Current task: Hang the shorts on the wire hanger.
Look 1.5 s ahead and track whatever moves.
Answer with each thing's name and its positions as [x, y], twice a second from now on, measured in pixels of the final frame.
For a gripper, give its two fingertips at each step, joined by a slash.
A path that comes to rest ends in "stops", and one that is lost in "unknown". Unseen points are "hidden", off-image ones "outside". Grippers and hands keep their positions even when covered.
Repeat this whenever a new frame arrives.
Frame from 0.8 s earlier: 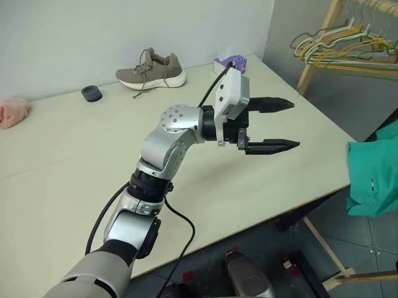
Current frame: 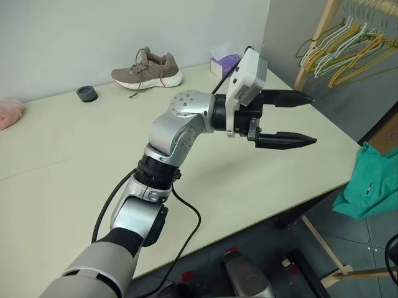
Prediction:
green shorts: [371, 183] [370, 183] [372, 196] [378, 191]
left gripper: [314, 100]/[317, 140] [312, 102]/[315, 141] [310, 105]/[312, 143] [294, 104]/[298, 140]

